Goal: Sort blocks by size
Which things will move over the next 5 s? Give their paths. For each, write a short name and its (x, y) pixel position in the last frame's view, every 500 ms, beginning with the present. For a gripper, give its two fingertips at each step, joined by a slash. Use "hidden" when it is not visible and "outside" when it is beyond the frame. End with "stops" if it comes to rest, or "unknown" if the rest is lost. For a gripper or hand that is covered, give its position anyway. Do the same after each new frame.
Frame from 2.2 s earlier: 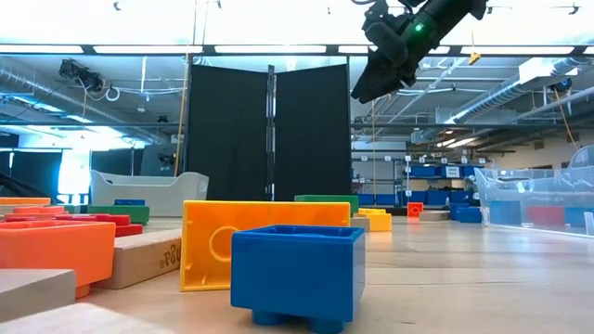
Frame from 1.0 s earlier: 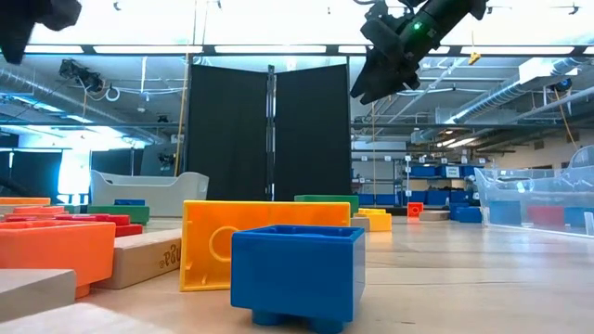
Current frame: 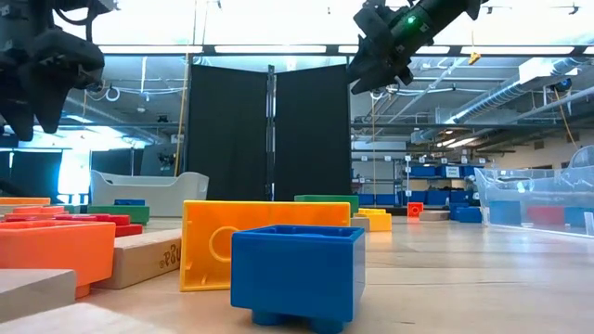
robot's left gripper: (25, 139)/(49, 132) (53, 144)/(62, 135) (42, 163)/(28, 156) (30, 182)/outside (36, 201)/outside (83, 203)/(36, 212) (64, 189)/(9, 195) (43, 195)/outside (27, 210)/outside (28, 208)/(0, 214) (5, 203)/outside

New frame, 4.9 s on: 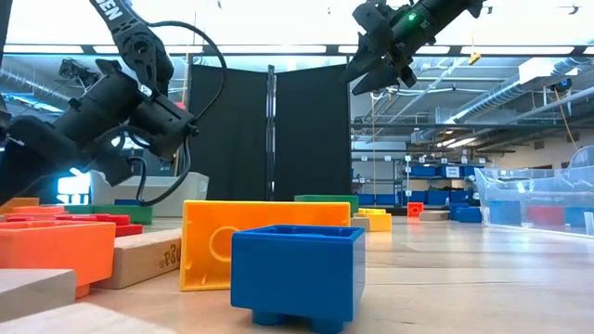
yellow-orange toy brick: (13, 207) (11, 207) (6, 207) (5, 207) (5, 207) hidden (5, 206) (43, 166) (116, 129) (159, 126) (181, 145)
robot's left gripper: (6, 203)/outside (7, 205)/outside (4, 207)/outside (1, 204)/outside outside outside outside (37, 172)/(35, 172) (144, 114)/(149, 110) (171, 116)/(179, 114) (187, 151)/(195, 149)

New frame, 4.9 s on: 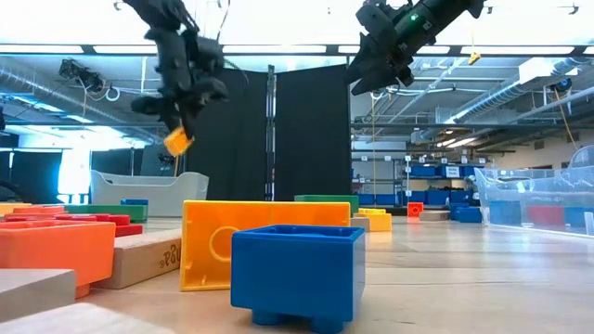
yellow-orange toy brick: (178, 141) (190, 161) (197, 173) hidden hidden hidden hidden hidden hidden hidden hidden
robot's left gripper: (181, 141)/(189, 140) (187, 176)/(198, 174) (193, 177)/(205, 175) (189, 171)/(201, 170) (216, 115)/(227, 112) (238, 78)/(248, 76) (248, 51)/(254, 46) (200, 62)/(202, 50) (177, 60)/(175, 42) (186, 49)/(184, 29) (186, 48)/(184, 29)
robot's right gripper: (342, 84)/(352, 94) (342, 86)/(352, 95) (344, 90)/(355, 99) (352, 99)/(363, 107) (402, 125)/(414, 130) (483, 80)/(495, 91) (550, 72)/(562, 79) outside outside outside outside

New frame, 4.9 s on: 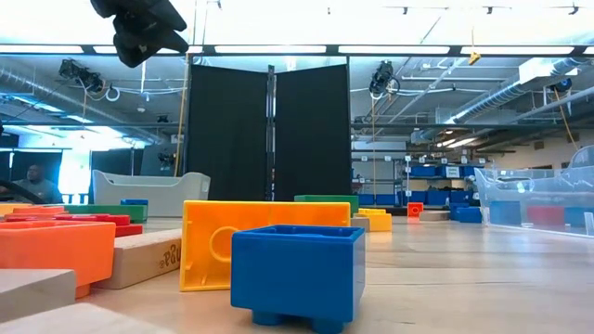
red-orange toy brick: hidden hidden hidden hidden hidden hidden (262, 107) (267, 95) (271, 83) (278, 73) (286, 73)
robot's left gripper: (186, 49)/(184, 29) (187, 48)/(184, 28) (192, 40)/(189, 20) (204, 20)/outside (209, 18)/outside (205, 6)/outside (202, 26)/(209, 14) (203, 43)/(213, 33) (235, 64)/(241, 54) (262, 88)/(263, 79) (269, 112)/(273, 103)
robot's right gripper: outside outside outside outside (410, 74)/(418, 79) (266, 98)/(272, 104) (255, 110)/(259, 115) (264, 93)/(267, 100) (261, 87)/(265, 94) (270, 69)/(275, 76) (277, 74)/(284, 80)

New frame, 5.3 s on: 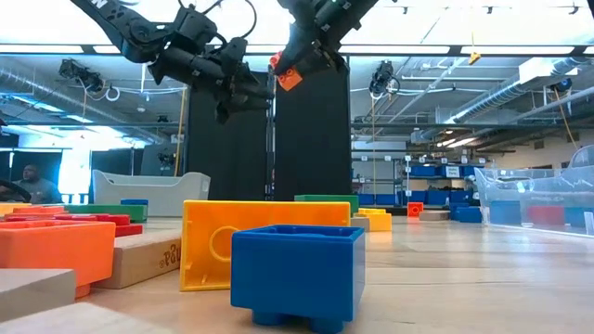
red-orange toy brick: (286, 71) (286, 71) (297, 54) (309, 38) (304, 27) (296, 19) (296, 19) (296, 25) (238, 80) (181, 135) (152, 161)
robot's left gripper: (272, 106)/(275, 97) (274, 102)/(277, 90) (276, 98)/(281, 75) (289, 54)/(283, 31) (295, 30)/(289, 5) (302, 25)/outside (300, 14)/(297, 2) (298, 23)/(296, 12) (262, 113)/(266, 104) (192, 145)/(200, 141) (143, 162)/(153, 161)
robot's right gripper: (277, 73)/(284, 80) (277, 73)/(284, 80) (293, 68)/(300, 74) (305, 44)/(311, 50) (287, 19)/(292, 26) (285, 15)/(290, 23) (285, 15)/(290, 24) (293, 28)/(303, 42) (326, 61)/(339, 72) stops

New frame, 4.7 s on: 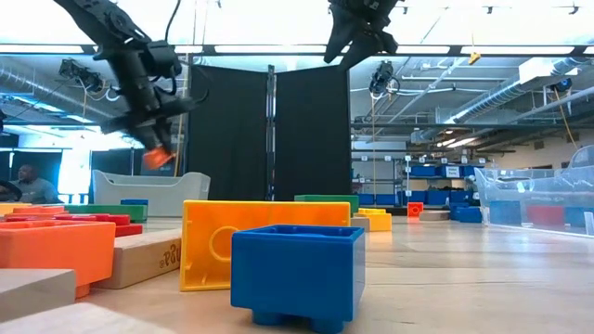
red-orange toy brick: (158, 157) (148, 164) (138, 172) hidden hidden hidden hidden hidden hidden hidden hidden
robot's left gripper: (161, 156)/(171, 154) (139, 171)/(149, 171) (136, 176)/(147, 177) (137, 176)/(151, 176) (155, 167)/(167, 166) (205, 145)/(214, 140) (219, 138)/(226, 132) (227, 130)/(235, 124) stops
robot's right gripper: (327, 62)/(339, 72) (327, 62)/(338, 71) (326, 59)/(337, 69) (326, 59)/(337, 68) (346, 73)/(356, 80) (401, 87)/(416, 89) (445, 101)/(465, 102) (400, 126)/(416, 133) (375, 147)/(393, 151) (391, 191)/(418, 191) (403, 218)/(427, 215)

